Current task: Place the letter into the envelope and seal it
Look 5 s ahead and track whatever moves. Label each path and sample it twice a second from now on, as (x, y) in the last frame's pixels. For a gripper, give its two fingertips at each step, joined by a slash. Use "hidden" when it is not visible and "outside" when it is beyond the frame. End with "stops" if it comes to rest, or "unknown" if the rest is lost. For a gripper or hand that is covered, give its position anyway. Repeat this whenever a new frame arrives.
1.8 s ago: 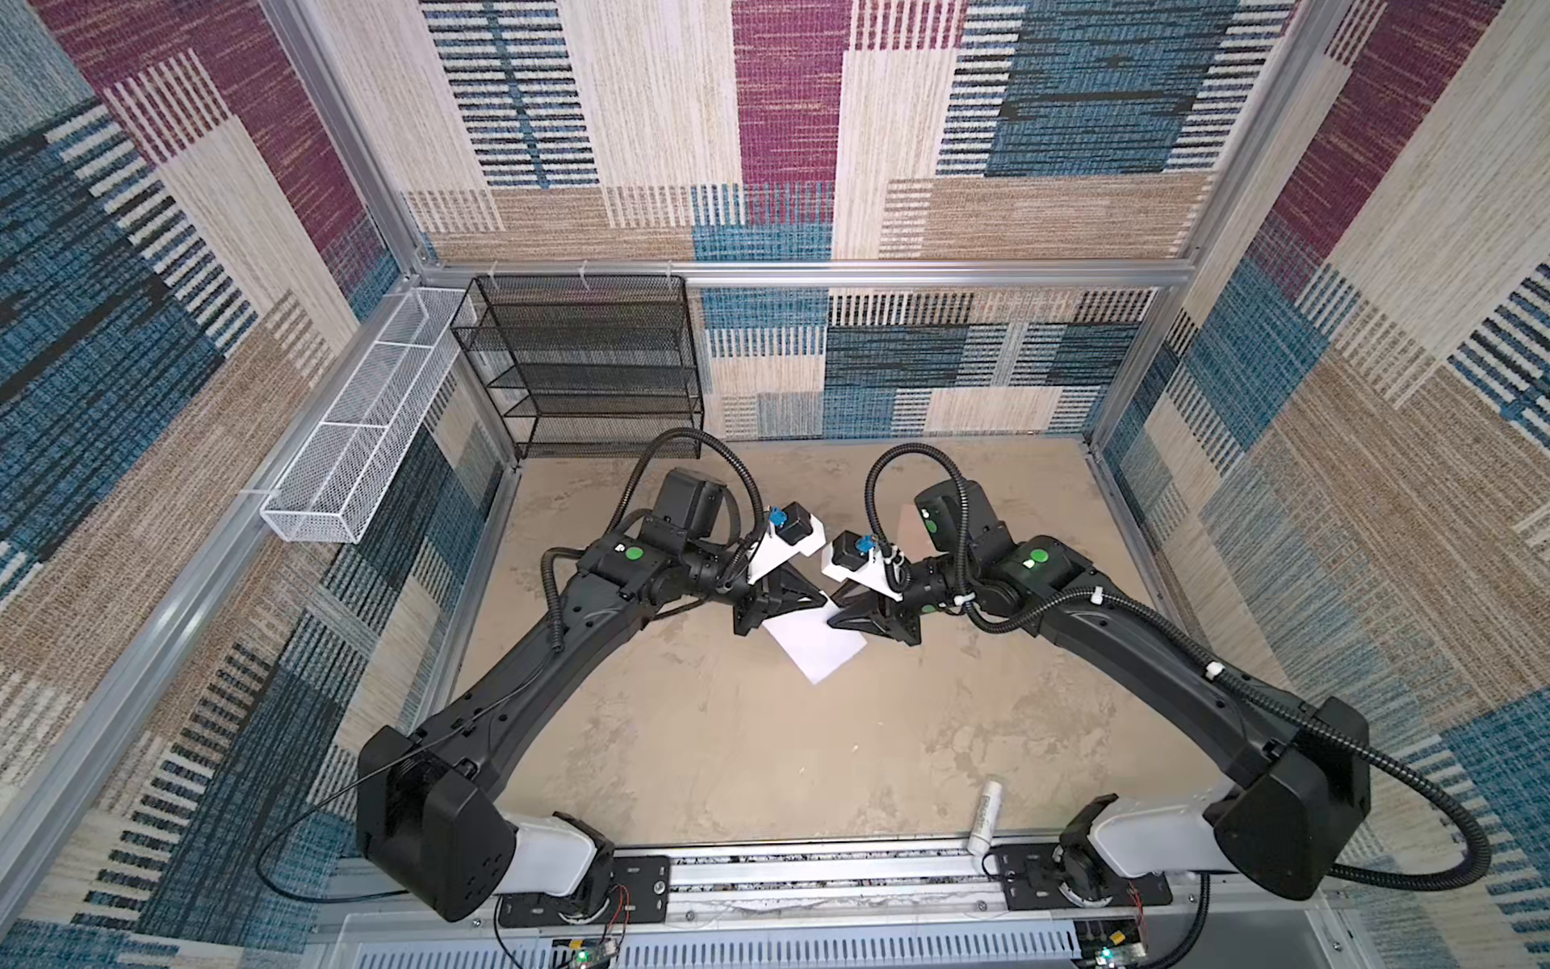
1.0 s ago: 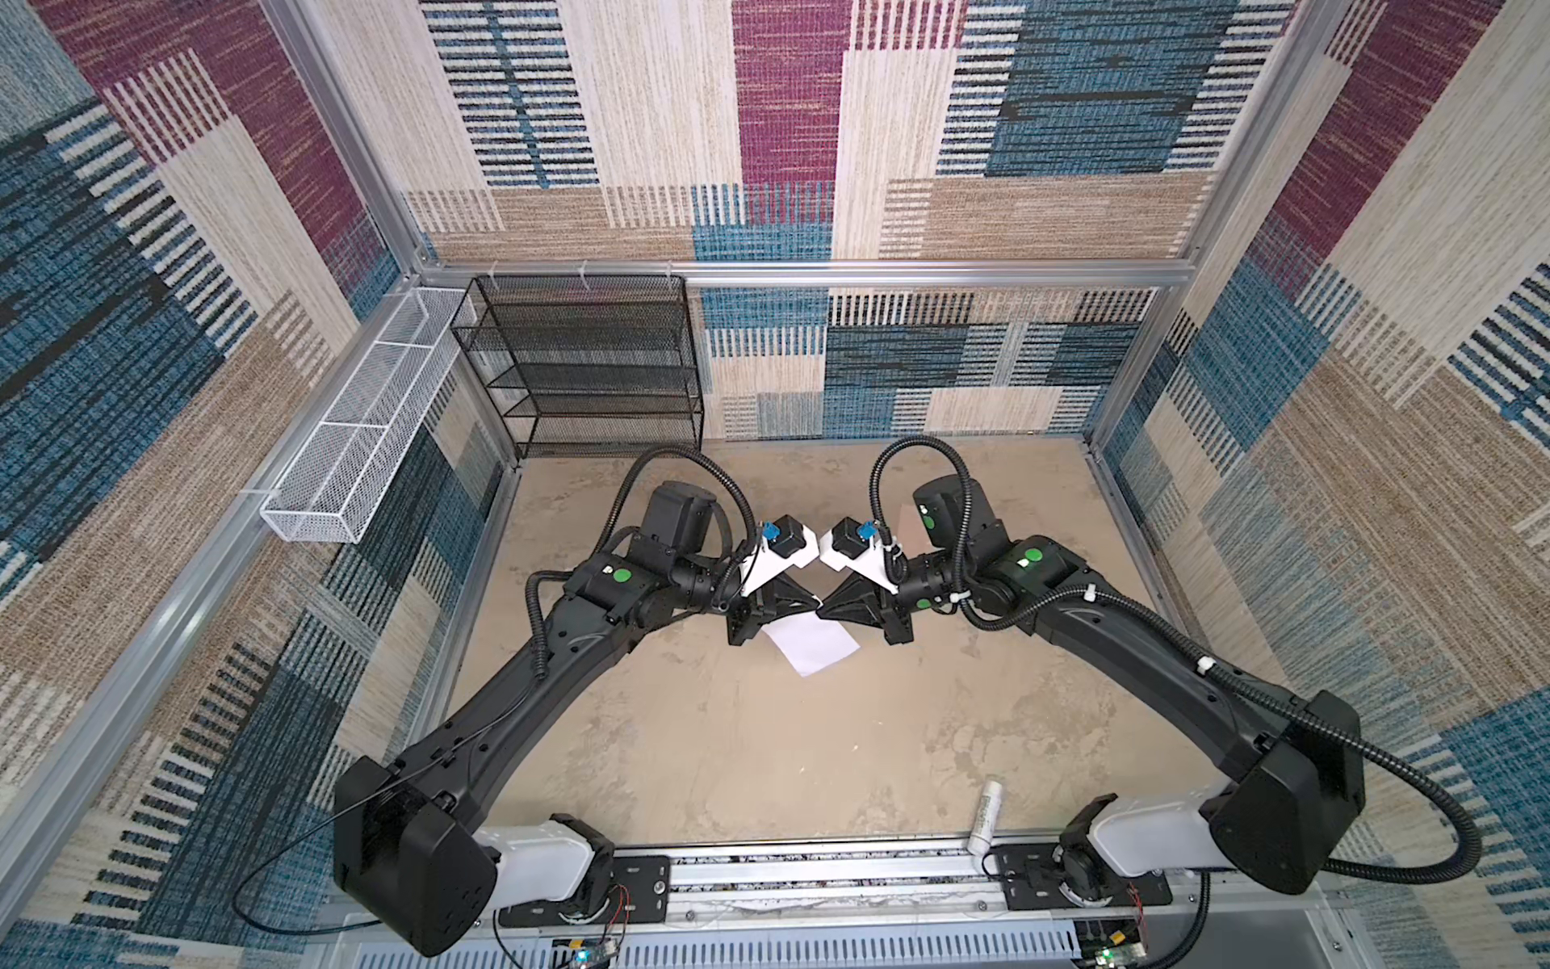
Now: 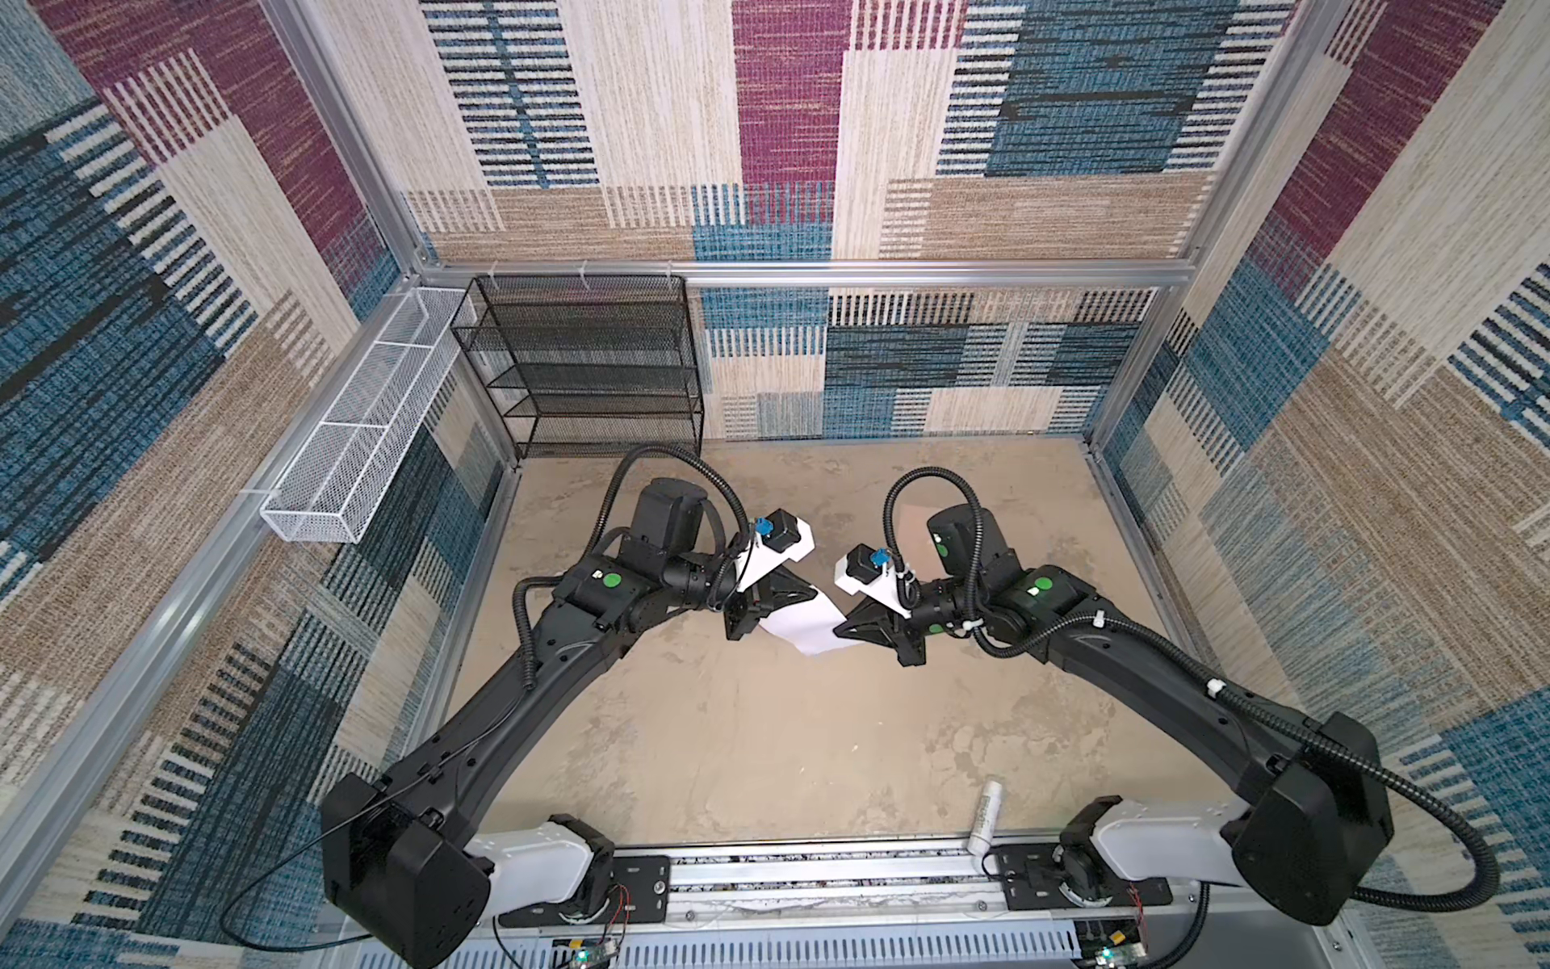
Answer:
white and red folded letter: (804, 620) (806, 620) (802, 610) (770, 580) (739, 550) (731, 557) (724, 562) (724, 578) stops
robot's left gripper: (812, 591)/(813, 592) (812, 589)/(812, 590) (807, 577)/(808, 577) (772, 536)/(773, 536) (728, 508)/(728, 508) (703, 534)/(703, 533) (693, 553)/(693, 553) (680, 591)/(692, 558) (672, 618)/(689, 575) (657, 609)/(681, 568) (699, 551)/(734, 525)
robot's right gripper: (837, 631)/(837, 630) (844, 638)/(844, 637) (846, 631)/(846, 630) (863, 601)/(874, 571) (863, 545)/(882, 524) (868, 533)/(890, 515) (870, 531)/(892, 513) (868, 531)/(890, 513) (873, 524)/(897, 506) (915, 504)/(944, 498) (974, 497)/(1001, 510)

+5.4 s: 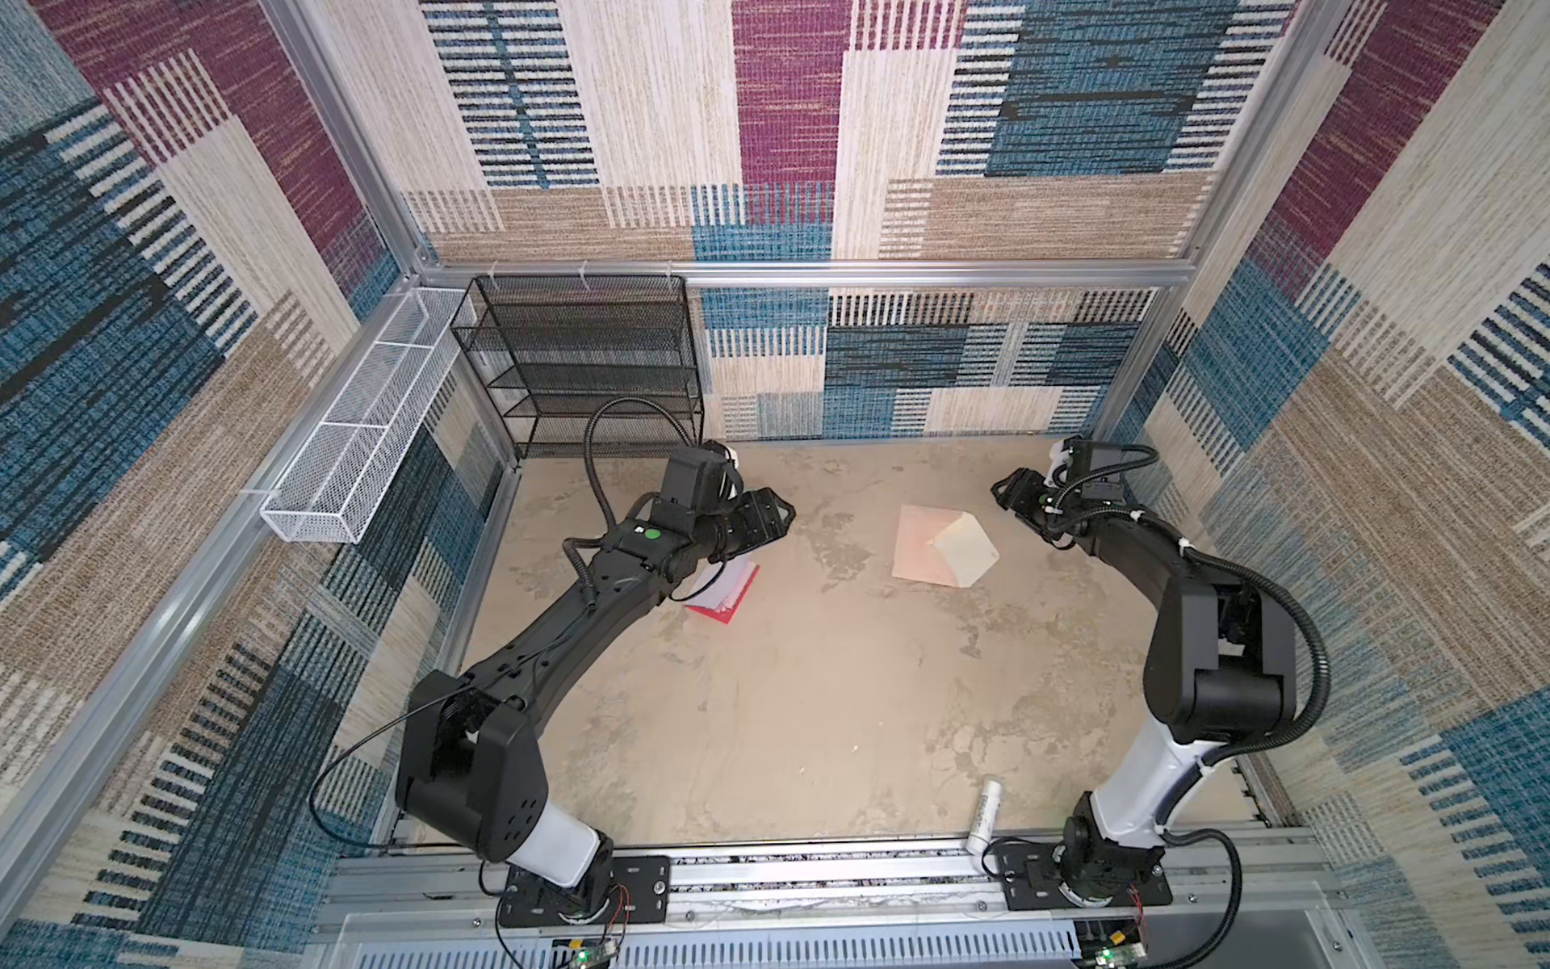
peach envelope: (940, 547) (940, 547) (940, 547) (940, 547) (936, 549) (930, 551) (930, 548) (927, 535) (923, 519) (894, 553) (857, 598)
robot's left gripper: (757, 527)/(791, 510) (847, 498)/(871, 487) (866, 521)/(890, 510) (864, 525)/(887, 515) (866, 523)/(889, 513) (866, 526)/(888, 516) (865, 525)/(887, 516) (860, 506)/(882, 498) (835, 505)/(860, 500) (795, 524)/(823, 522) (753, 544)/(785, 543)
robot's right gripper: (996, 487)/(1020, 506) (998, 498)/(1022, 517) (982, 484)/(1004, 497) (962, 498)/(982, 509) (959, 517)/(974, 525) (965, 526)/(968, 527) (969, 520)/(970, 520) (976, 486)/(976, 486) (957, 477)/(957, 478) (931, 492)/(932, 493) (873, 536)/(874, 536)

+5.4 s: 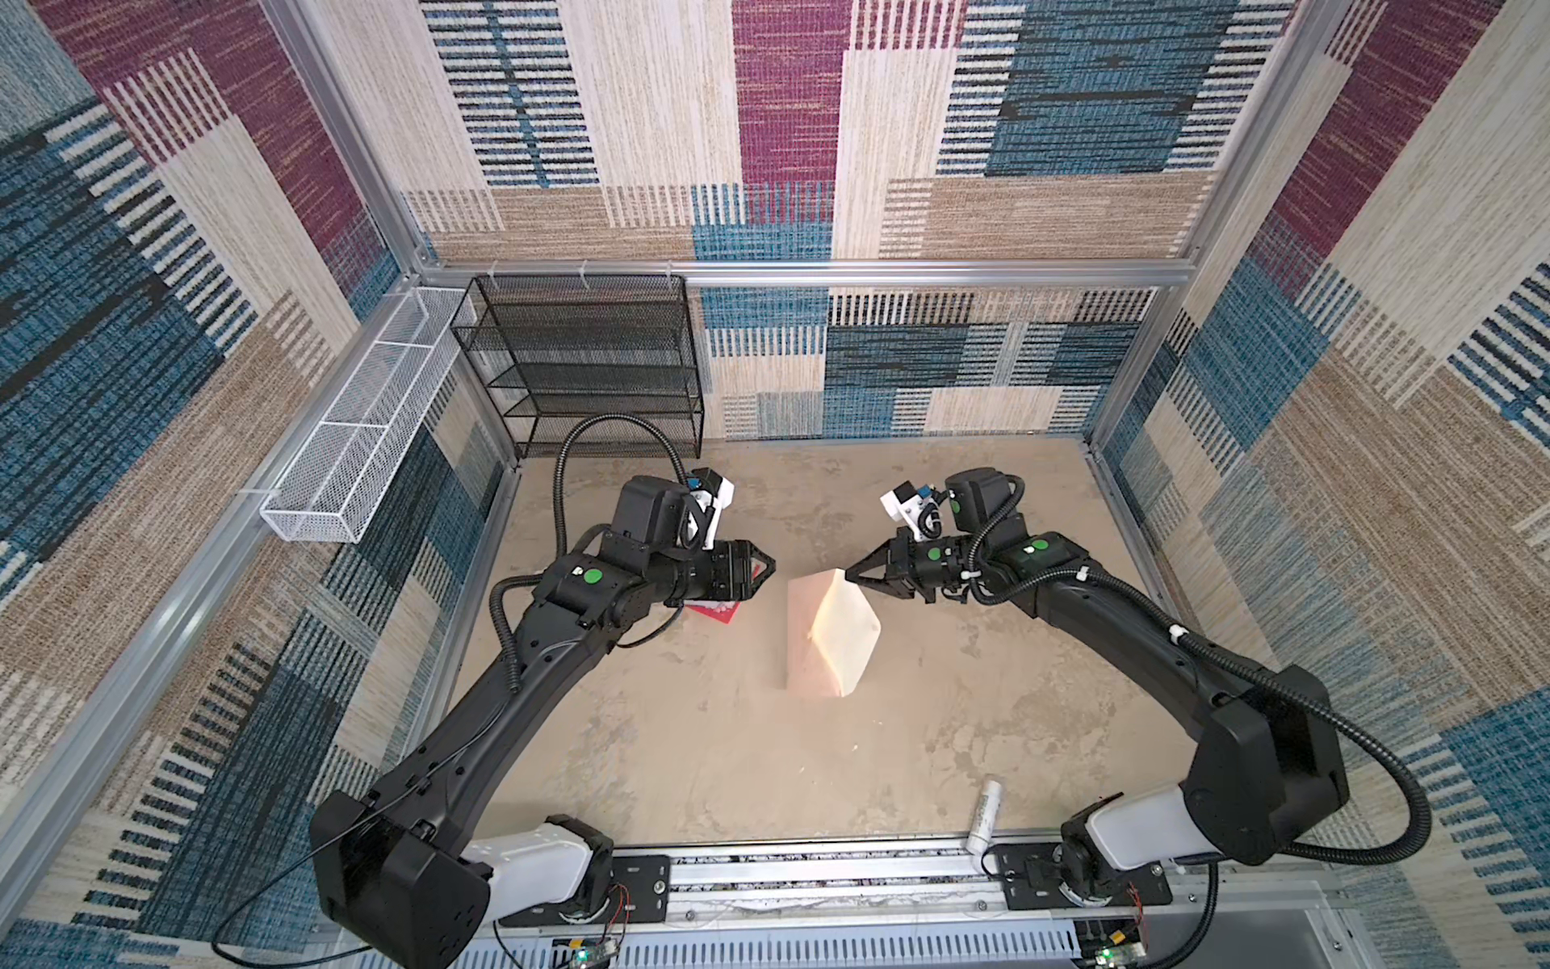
white and red folded letter: (722, 584) (722, 584) (722, 584) (722, 584) (722, 584) (722, 584) (722, 584) (724, 575) (729, 552) (734, 530) (767, 512)
peach envelope: (828, 635) (831, 690) stops
robot's left gripper: (741, 566)/(774, 565) (736, 577)/(768, 576) (734, 571)/(768, 569) (729, 565)/(764, 562) (693, 569)/(731, 560) (671, 584)/(709, 572) (666, 595)/(703, 581) (663, 599)/(700, 584) (657, 598)/(694, 582) (648, 573)/(685, 556) (686, 532)/(714, 519)
robot's right gripper: (846, 576)/(847, 577) (849, 630)/(850, 630) (857, 625)/(865, 627) (860, 589)/(878, 592) (829, 579)/(849, 589) (767, 566)/(792, 580) (729, 576)/(751, 589) (723, 585)/(732, 591) (725, 580)/(725, 580) (730, 551)/(731, 551) (786, 507)/(787, 508)

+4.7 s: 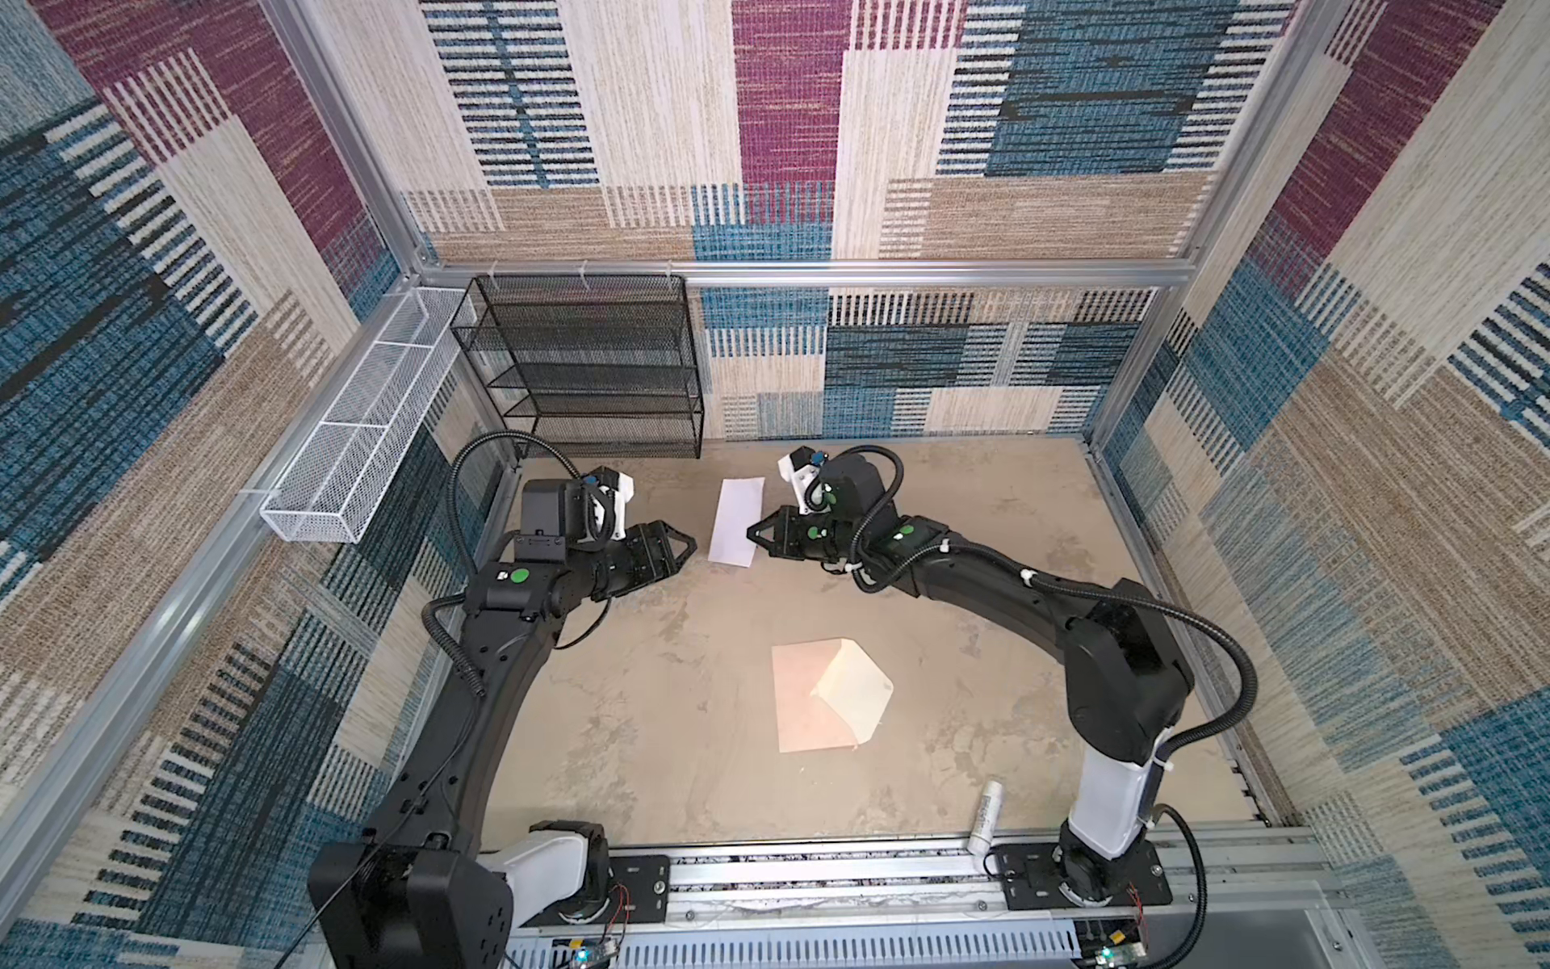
white and red folded letter: (736, 521) (787, 507) (805, 519) (807, 529) (808, 531) (809, 533) (809, 535) (813, 531) (819, 526) (823, 530) (828, 536)
robot's left gripper: (661, 559)/(693, 544) (707, 516)/(729, 503) (760, 494)/(779, 482) (790, 497)/(804, 487) (797, 495)/(804, 490) (802, 492)/(802, 492) (801, 496)/(801, 495) (805, 489)/(805, 489) (809, 486)/(809, 486) (811, 490)/(811, 490) (819, 497)/(819, 497)
robot's right gripper: (749, 533)/(750, 533) (804, 512)/(805, 512) (822, 534)/(822, 534) (827, 539)/(828, 540) (829, 542)/(829, 543) (829, 547)/(835, 551) (838, 548)/(850, 555) (831, 539)/(840, 550) (830, 534)/(830, 546) stops

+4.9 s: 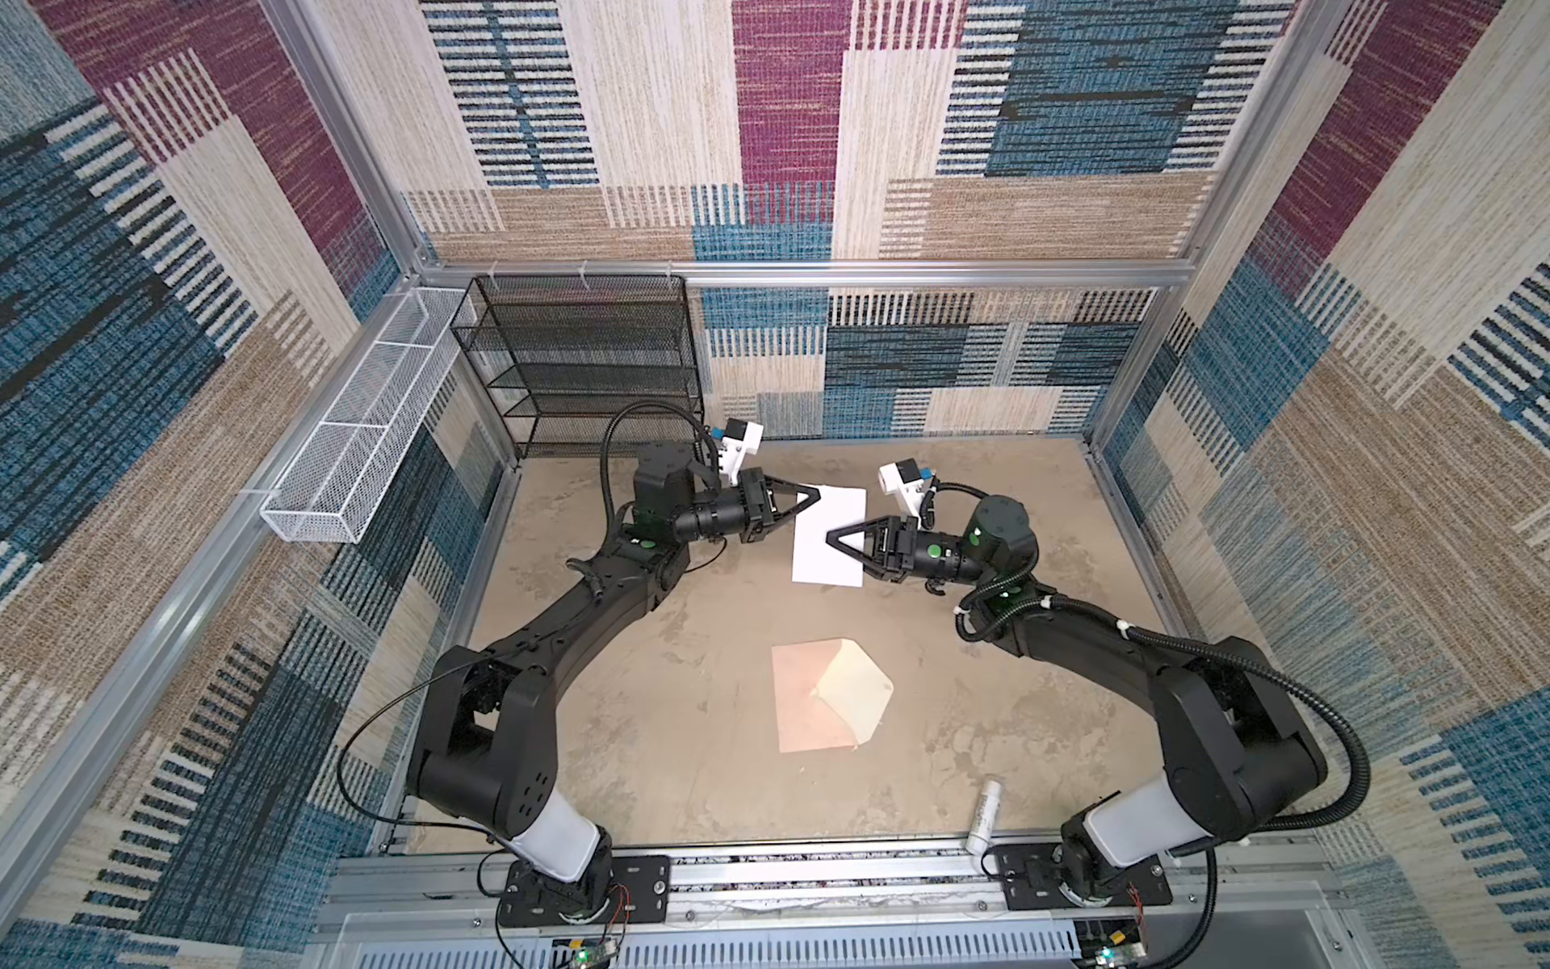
white and red folded letter: (828, 535) (828, 541) (847, 553) (877, 611) (891, 662) (886, 676) (885, 683) (884, 688) stops
robot's left gripper: (818, 495)/(818, 495) (815, 504)/(818, 501) (779, 510)/(805, 500) (745, 612)/(769, 601) (768, 668)/(788, 655) (779, 673)/(799, 657) (781, 680)/(799, 665) (781, 688)/(797, 675) (785, 695)/(801, 681) stops
robot's right gripper: (828, 538)/(827, 543) (825, 547)/(825, 548) (845, 547)/(845, 547) (878, 630)/(879, 630) (892, 669)/(893, 669) (884, 680)/(885, 680) (882, 688)/(883, 688) (882, 695)/(882, 696) stops

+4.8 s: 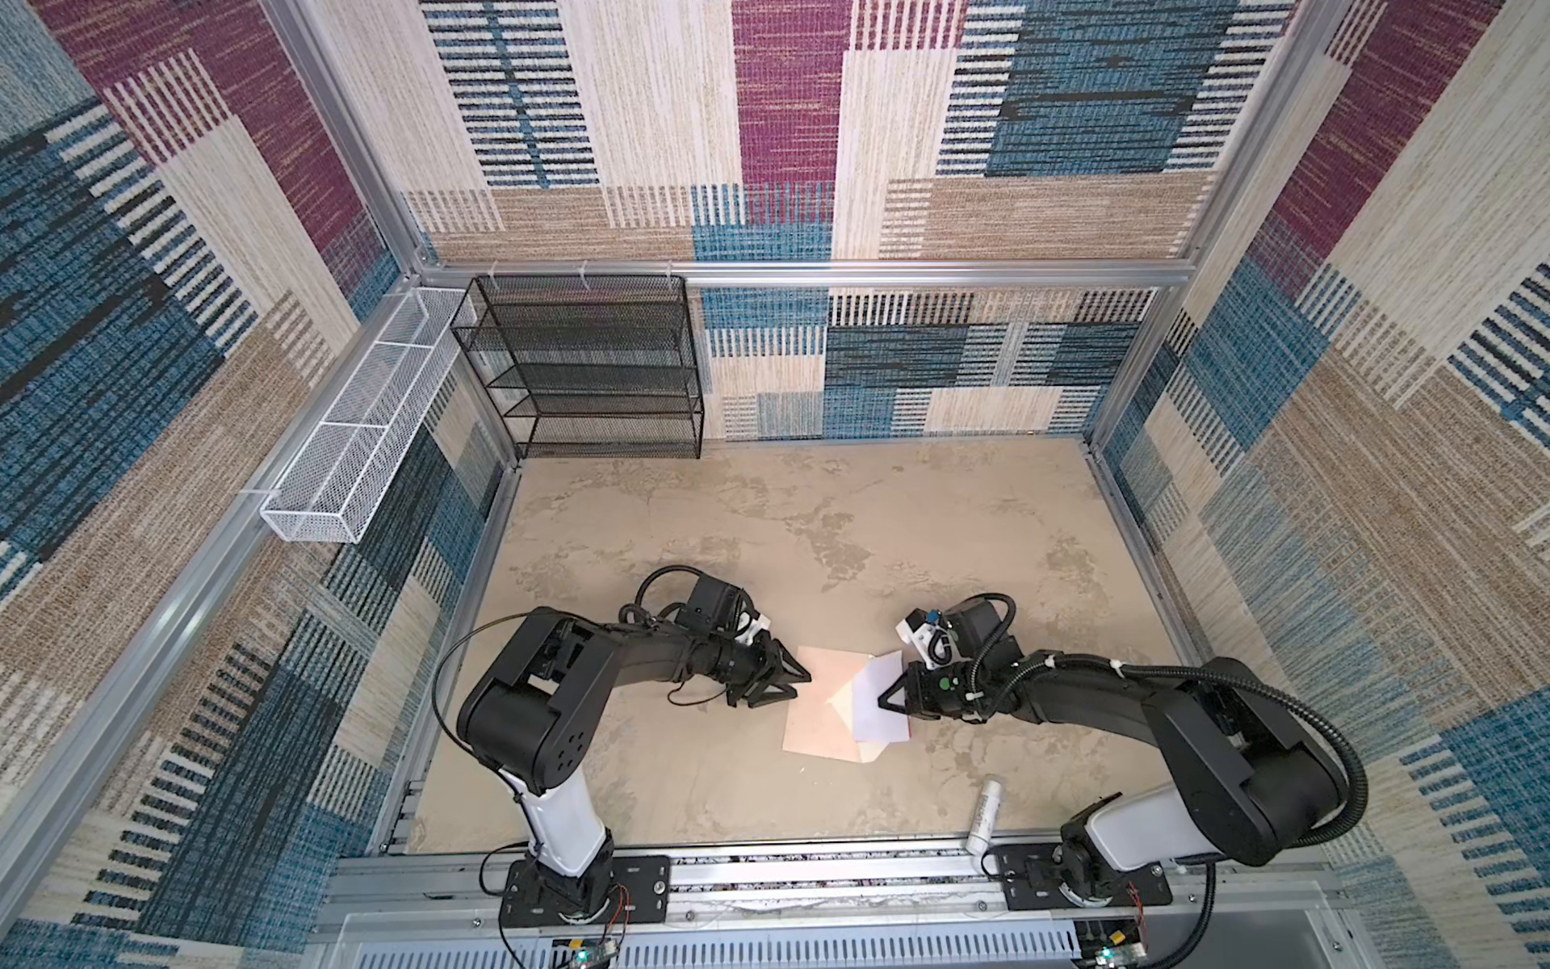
white and red folded letter: (879, 698) (874, 698) (869, 697) (867, 695) (865, 698) (857, 700) stops

